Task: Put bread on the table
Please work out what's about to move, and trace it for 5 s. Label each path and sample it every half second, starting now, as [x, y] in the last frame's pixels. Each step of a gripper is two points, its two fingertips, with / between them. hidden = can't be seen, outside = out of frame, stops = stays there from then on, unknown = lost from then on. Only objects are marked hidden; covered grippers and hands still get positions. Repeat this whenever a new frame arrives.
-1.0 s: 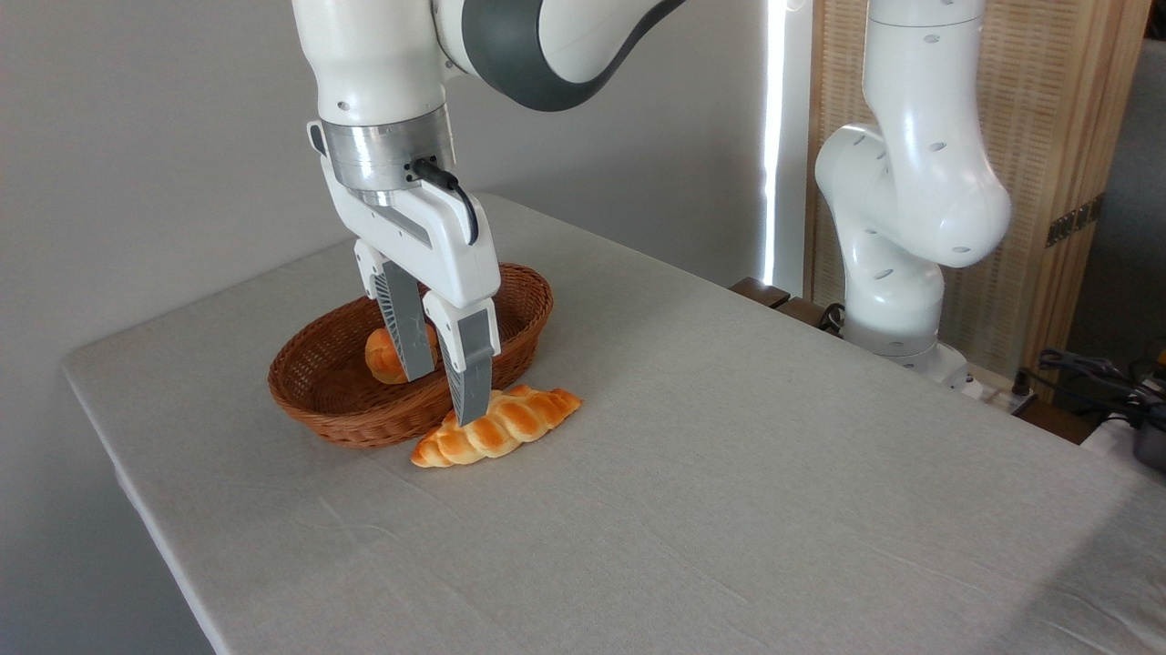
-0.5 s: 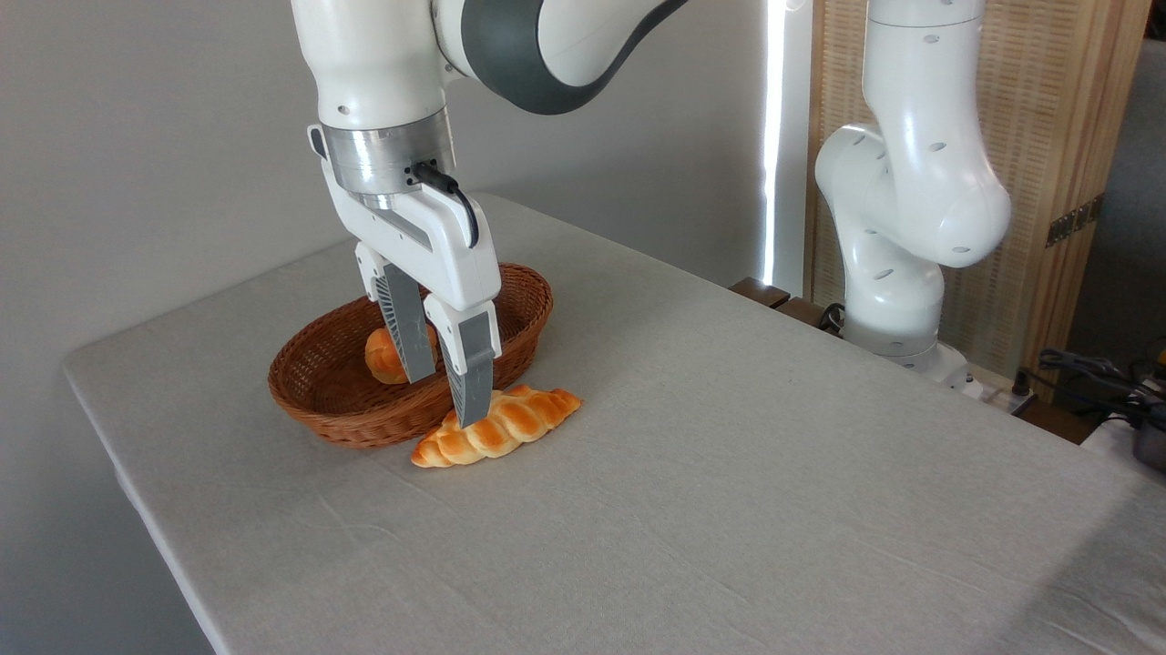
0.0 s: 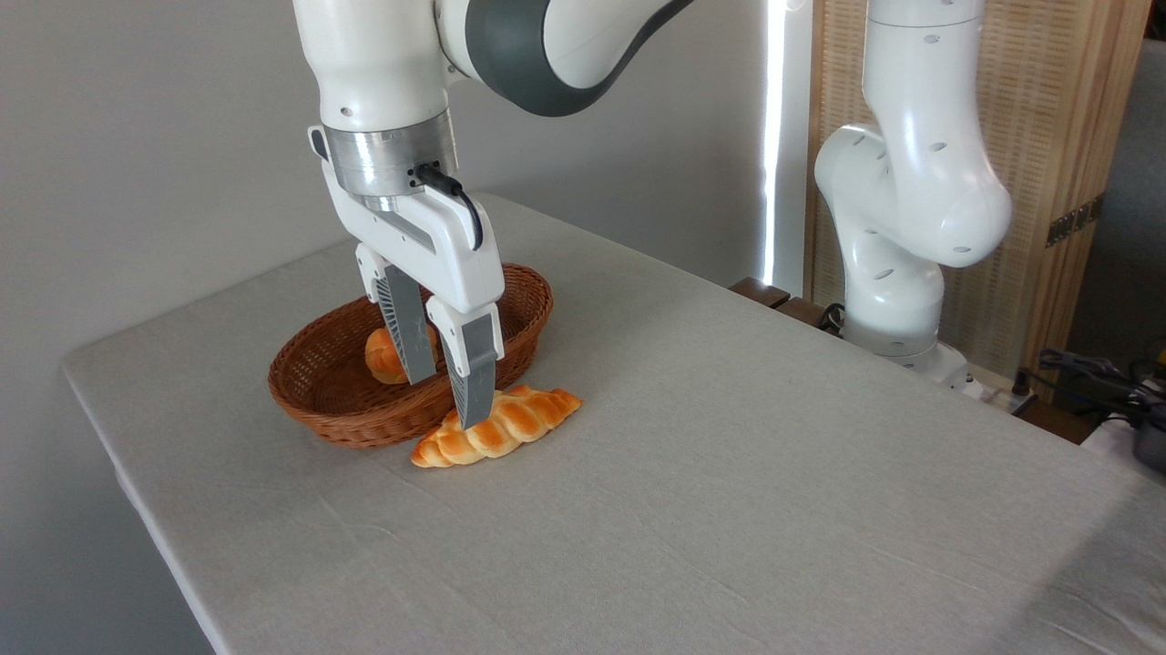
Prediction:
round bread roll: [401, 353] [401, 353] [401, 353] [401, 353] [401, 353] [401, 352] [401, 353] [395, 346] [386, 331] [416, 387] [446, 443]
robot gripper: [475, 426]/[423, 380] [475, 426]/[423, 380] [456, 406]/[412, 361] [424, 370]/[394, 326] [408, 360]/[389, 317] [411, 374]/[394, 333] [410, 377]/[398, 346] [404, 363]/[394, 340] [397, 342]/[386, 320] [411, 377]/[388, 346] [426, 412]/[390, 371]

